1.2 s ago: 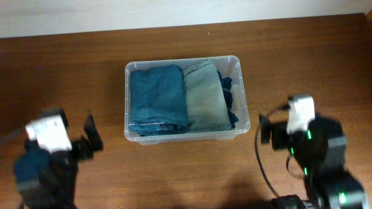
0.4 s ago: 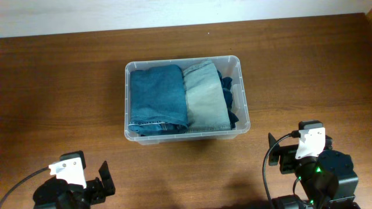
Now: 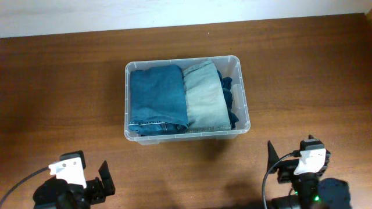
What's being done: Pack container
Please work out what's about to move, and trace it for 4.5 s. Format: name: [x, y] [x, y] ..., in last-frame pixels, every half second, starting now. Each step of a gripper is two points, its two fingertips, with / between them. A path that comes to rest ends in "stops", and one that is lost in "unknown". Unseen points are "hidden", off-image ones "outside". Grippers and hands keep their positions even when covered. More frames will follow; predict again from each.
robot's left gripper: [70, 171]/[106, 163] [70, 171]/[106, 163] [70, 171]/[106, 163] [70, 171]/[106, 163] [72, 162]/[107, 154] [75, 135]/[110, 132] [87, 137]/[118, 135] [92, 136]/[124, 135] stops
robot's right gripper: [269, 142]/[304, 137] [259, 120]/[292, 117] [254, 125]/[285, 121] stops

